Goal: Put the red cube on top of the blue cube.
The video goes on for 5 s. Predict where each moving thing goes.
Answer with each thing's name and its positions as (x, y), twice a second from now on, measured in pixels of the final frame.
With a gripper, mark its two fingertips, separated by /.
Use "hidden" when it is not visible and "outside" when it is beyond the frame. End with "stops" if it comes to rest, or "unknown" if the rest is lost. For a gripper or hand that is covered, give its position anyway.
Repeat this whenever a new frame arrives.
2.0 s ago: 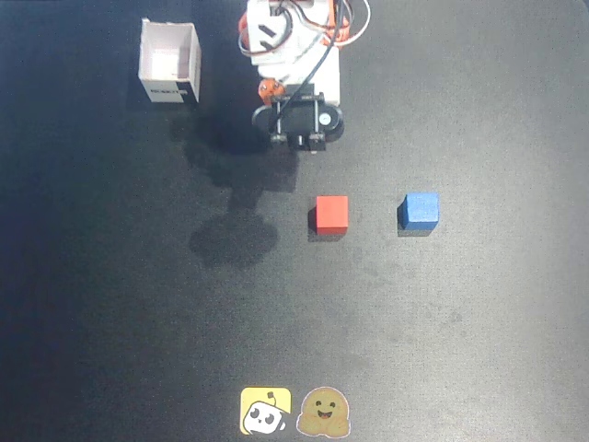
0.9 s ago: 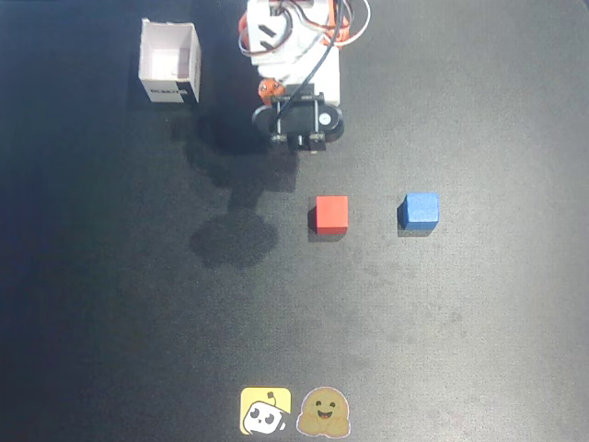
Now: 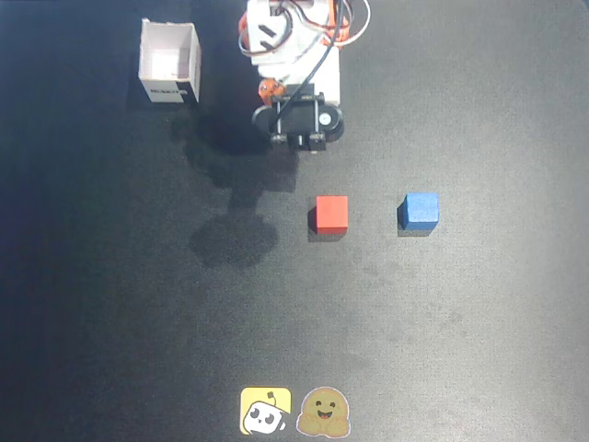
gripper: (308, 151)/(308, 151) (308, 151)/(308, 151) (308, 151)/(308, 151) (308, 151)/(308, 151) (308, 151)/(308, 151) (308, 151)/(308, 151) (308, 151)/(308, 151) (321, 176)/(309, 177) (346, 212)/(300, 214) (356, 222)/(311, 222) (354, 225)/(310, 225)

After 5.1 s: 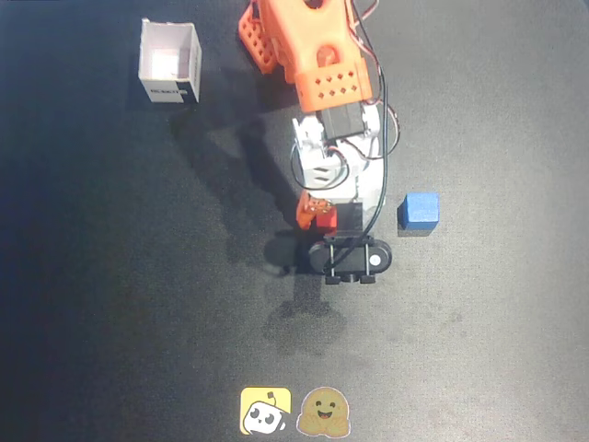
red cube: (331, 215) (331, 215) (330, 212) (330, 208) (369, 201) (407, 194) (433, 189) (426, 192) (422, 193) stops
gripper: (353, 224)/(310, 224) (350, 218)/(320, 218) (345, 221)/(321, 221) (347, 217)/(321, 218) (375, 213)/(348, 217) (424, 202)/(397, 208) (449, 195)/(423, 203) (443, 195)/(419, 204) (437, 193)/(412, 199) (441, 198)/(416, 204) (440, 200)/(415, 206)

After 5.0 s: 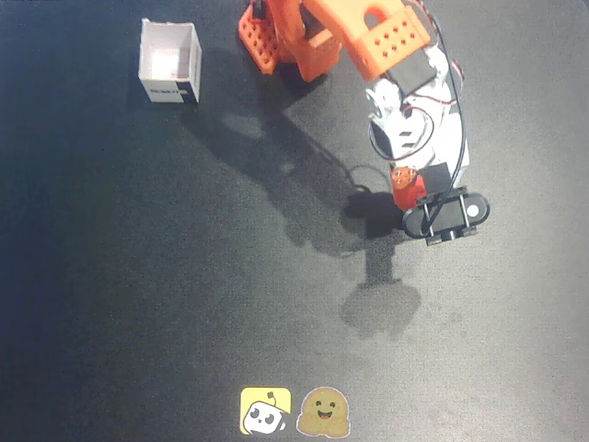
gripper: (440, 200)/(415, 206) (440, 202)/(412, 208) (437, 200)/(403, 207) (441, 199)/(407, 207) (432, 177)/(397, 186) (407, 166)/(402, 168) (312, 180)/(312, 180) (294, 171)/(294, 171) (295, 157)/(295, 157) (295, 153)/(295, 153) (295, 152)/(295, 152)

